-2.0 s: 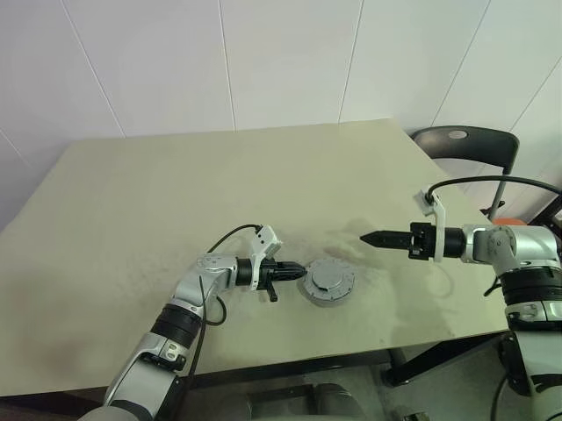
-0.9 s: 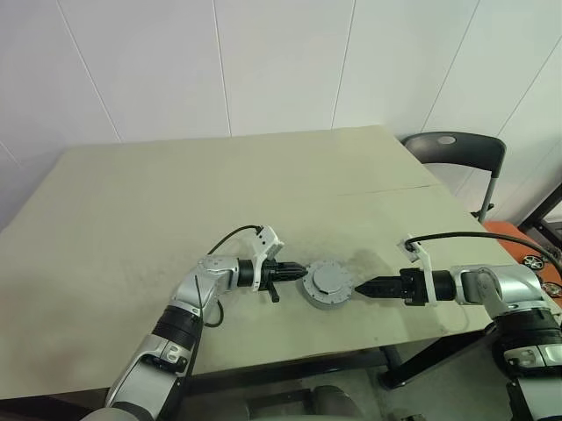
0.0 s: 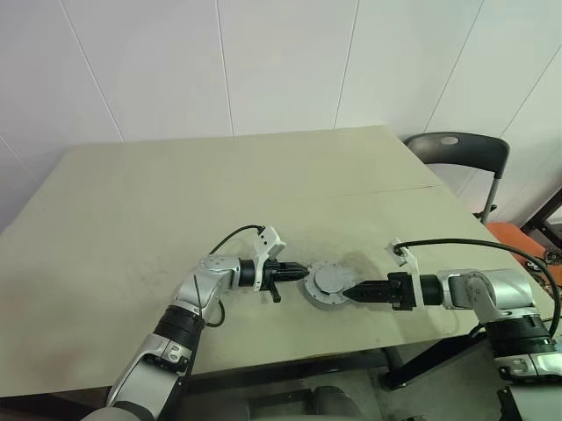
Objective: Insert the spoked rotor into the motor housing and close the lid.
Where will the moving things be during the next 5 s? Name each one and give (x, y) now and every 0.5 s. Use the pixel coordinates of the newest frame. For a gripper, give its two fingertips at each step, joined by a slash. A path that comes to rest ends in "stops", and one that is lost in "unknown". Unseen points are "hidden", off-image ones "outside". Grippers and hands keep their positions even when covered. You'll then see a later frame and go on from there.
grey round motor housing with lid: (329, 284) (328, 284) (329, 284) (326, 283) (325, 283) (325, 283) (315, 280) (309, 267) (307, 242) (292, 229) (252, 234)
left gripper: (308, 268)/(310, 273) (308, 268)/(310, 272) (309, 267)/(311, 271) (309, 266)/(311, 269) (308, 266)/(310, 270) (308, 266)/(310, 270) (279, 231)/(281, 234) (254, 222)/(255, 224) (247, 225)/(246, 229) (240, 221)/(237, 229) (232, 218)/(230, 230)
right gripper: (342, 293)/(345, 295) (337, 286)/(342, 289) (338, 283)/(342, 287) (339, 280)/(343, 283) (340, 278)/(343, 282) (341, 280)/(344, 283) (330, 271)/(334, 276) (324, 256)/(329, 263) (323, 231)/(327, 242) (308, 220)/(312, 232) (269, 225)/(273, 237)

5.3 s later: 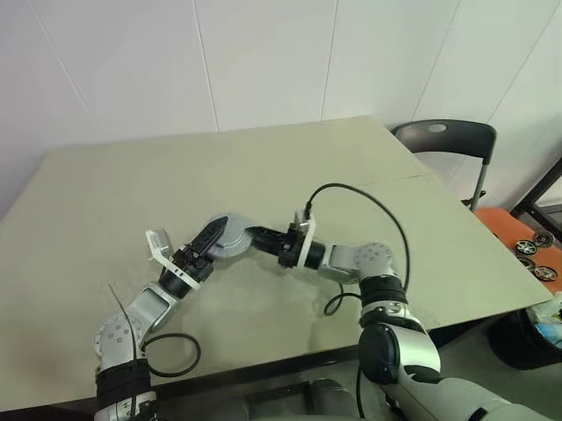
grey round motor housing with lid: (228, 237) (230, 235) (233, 229) (232, 227) (230, 223) (233, 222) (233, 220) (221, 217) (171, 219) (121, 221) (113, 233)
left gripper: (227, 217)/(225, 231) (237, 216)/(233, 230) (242, 210)/(239, 225) (238, 211)/(236, 222) (235, 207)/(233, 218) (237, 207)/(235, 219) (237, 205)/(235, 216) (225, 201)/(223, 213) (176, 203)/(176, 215) (127, 206)/(129, 217) (122, 218)/(124, 229)
right gripper: (245, 229)/(249, 240) (247, 227)/(251, 238) (250, 224)/(255, 235) (250, 221)/(254, 233) (248, 217)/(253, 229) (250, 217)/(255, 230) (260, 211)/(264, 224) (276, 197)/(278, 210) (279, 197)/(282, 210) (283, 197)/(287, 210) (282, 199)/(287, 211)

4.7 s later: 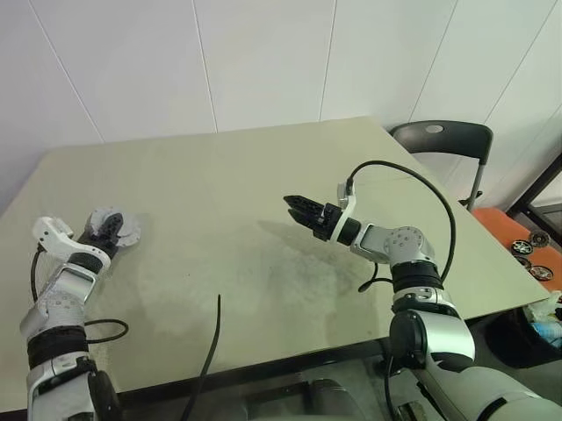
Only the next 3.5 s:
grey round motor housing with lid: (113, 229) (113, 236) (113, 242) (110, 249) (109, 250) (108, 251) hidden hidden
left gripper: (119, 213)/(122, 225) (124, 222)/(125, 233) (128, 231)/(128, 241) (119, 234)/(121, 245) (98, 217)/(116, 228) (162, 207)/(181, 228) (246, 217)/(253, 253) (245, 203)/(256, 239)
right gripper: (283, 197)/(287, 210) (281, 200)/(287, 212) (280, 202)/(286, 214) (281, 203)/(286, 214) (291, 202)/(287, 211) (299, 199)/(294, 221) (301, 207)/(305, 241) (304, 202)/(304, 234)

